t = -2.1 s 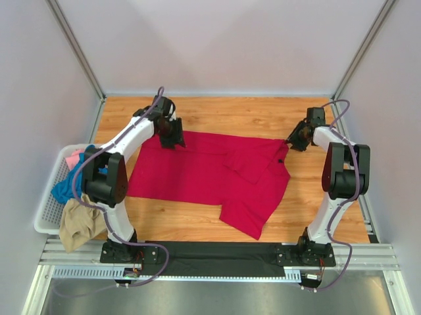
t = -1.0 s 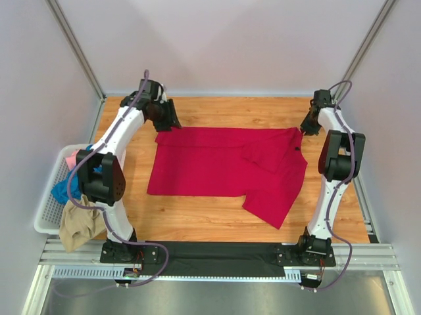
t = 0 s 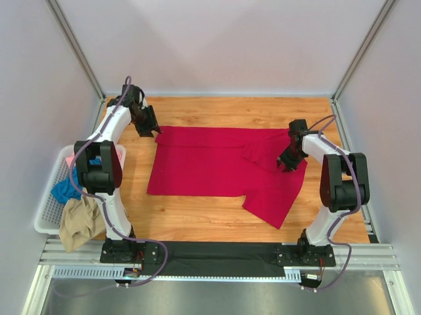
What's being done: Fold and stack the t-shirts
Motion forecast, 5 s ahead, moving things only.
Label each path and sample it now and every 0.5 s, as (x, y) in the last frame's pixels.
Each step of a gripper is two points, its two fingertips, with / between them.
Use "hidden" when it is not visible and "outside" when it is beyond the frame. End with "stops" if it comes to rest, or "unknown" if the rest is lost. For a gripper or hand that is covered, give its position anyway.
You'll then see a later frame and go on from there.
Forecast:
robot's left gripper: (154, 136)/(161, 133) (155, 144)/(160, 142) (154, 145)/(158, 143) (159, 121)/(163, 119) (163, 128)/(167, 126) (161, 128)/(167, 125) (161, 138)/(171, 137) (148, 134)/(157, 130) (162, 176)/(166, 170) (151, 196)/(154, 190) (150, 193)/(154, 184)
robot's right gripper: (279, 168)/(283, 170) (275, 165)/(279, 168) (274, 164)/(277, 166) (254, 151)/(258, 153) (265, 161)/(268, 163) (272, 159)/(276, 161) (256, 177)/(261, 179) (253, 190)/(258, 192) (251, 191)/(256, 193) (250, 190)/(255, 192) (255, 182)/(260, 184)

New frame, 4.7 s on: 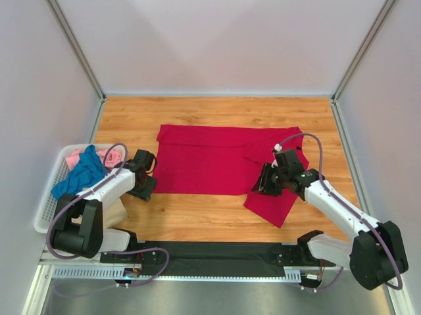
red t-shirt: (235, 167) (235, 167) (235, 167) (236, 167) (236, 167) (236, 167) (235, 164) (234, 159) (232, 153) (231, 151) (231, 149)
robot's left gripper: (149, 198)/(153, 189) (152, 190)/(153, 188) (151, 176)/(151, 176) (155, 179)/(155, 179) (156, 181)/(156, 181) (154, 183)/(154, 183) (152, 173)/(152, 173) (151, 163)/(151, 163) (152, 156)/(152, 156) (154, 152)/(154, 152) (154, 148)/(154, 148)
robot's right gripper: (253, 190)/(258, 191) (258, 185)/(263, 187) (285, 197)/(290, 201) (289, 221)/(294, 227) (279, 226)/(283, 232) (278, 226)/(278, 226) (287, 208)/(287, 208) (294, 171)/(294, 171) (288, 147)/(288, 147) (288, 136)/(288, 136) (290, 134)/(290, 134)

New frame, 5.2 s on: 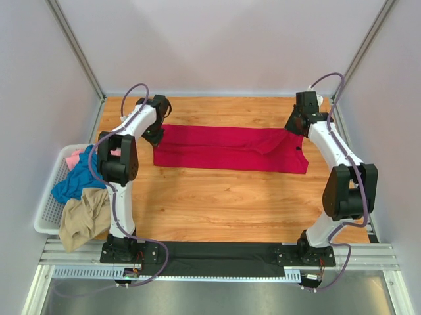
robot's left gripper: (154, 147)/(154, 147) (155, 147)/(157, 145) (151, 138)/(156, 133) (174, 147)/(181, 145) (168, 158)/(175, 155) (166, 160)/(173, 158) (166, 155)/(173, 153) (168, 157)/(175, 154) (170, 158)/(177, 155) (172, 156)/(179, 154) (170, 166)/(178, 164)
robot's right gripper: (291, 130)/(291, 130) (288, 135)/(288, 135) (287, 128)/(290, 129) (275, 144)/(280, 149) (265, 145)/(270, 151) (262, 147)/(267, 153) (262, 147)/(262, 147) (254, 142)/(254, 142) (249, 137)/(250, 137) (249, 139)/(253, 141) (277, 159)/(280, 161)

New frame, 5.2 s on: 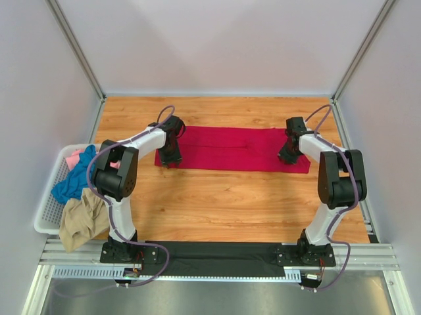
red t-shirt: (232, 149) (241, 145) (245, 141) (246, 140) (246, 140) (246, 140) (246, 140) (245, 140) (242, 142) (232, 148) (224, 154)
robot's left gripper: (169, 168)/(176, 166) (171, 165)/(181, 163) (175, 147)/(181, 146) (182, 153)/(182, 153) (181, 149)/(182, 148) (179, 153)/(179, 153) (177, 155)/(180, 154) (175, 128)/(182, 128) (175, 141)/(179, 141) (161, 162)/(165, 162) (166, 162)/(173, 162)
robot's right gripper: (283, 160)/(286, 163) (288, 152)/(291, 154) (295, 133)/(299, 135) (294, 129)/(298, 131) (291, 134)/(295, 136) (289, 136)/(293, 138) (289, 137)/(293, 139) (284, 146)/(288, 148) (281, 143)/(286, 145) (285, 151)/(290, 153) (291, 139)/(298, 145)

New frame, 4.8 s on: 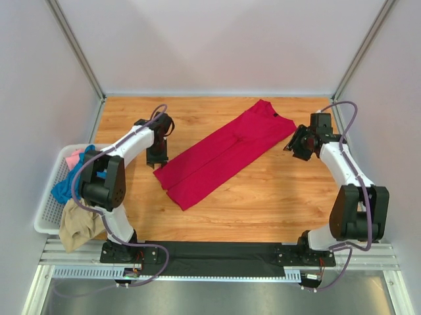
red t-shirt: (224, 154) (224, 154) (225, 154) (228, 154) (234, 156) (235, 156) (235, 156) (235, 156) (237, 161) (240, 165) (241, 165)
robot's left gripper: (155, 168)/(161, 168) (184, 177)/(191, 178) (189, 190)/(195, 190) (194, 192)/(200, 193) (206, 191)/(214, 193) (179, 168)/(188, 169) (170, 173)/(177, 173) (166, 179)/(173, 179) (165, 176)/(173, 177) (178, 202)/(187, 202) (186, 205)/(193, 204)
robot's right gripper: (286, 149)/(293, 154) (291, 130)/(297, 136) (292, 126)/(297, 130) (299, 126)/(299, 126) (301, 116)/(304, 118) (281, 127)/(289, 133) (237, 172)/(238, 172) (205, 201)/(205, 201) (212, 220)/(212, 220) (234, 227)/(238, 226) (240, 229)/(246, 230)

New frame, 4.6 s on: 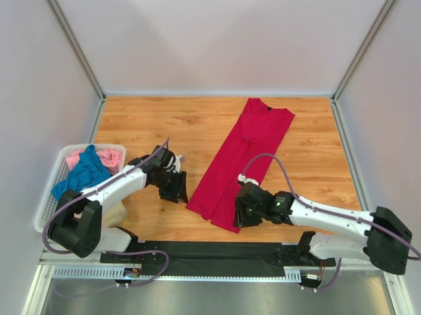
robot's left gripper: (179, 202)/(187, 202) (186, 205)/(193, 205) (191, 207)/(191, 207) (187, 209)/(187, 209) (190, 215)/(190, 215) (189, 216)/(189, 216) (184, 215)/(191, 216) (185, 217)/(190, 217) (188, 217)/(188, 217) (194, 209)/(194, 209) (203, 195)/(203, 195)
robot's right gripper: (234, 226)/(239, 225) (240, 229)/(246, 230) (242, 229)/(246, 230) (236, 232)/(243, 233) (238, 237)/(241, 237) (241, 238)/(241, 238) (237, 238)/(242, 239) (237, 239)/(242, 239) (240, 239)/(240, 239) (240, 234)/(240, 234) (246, 217)/(246, 217)

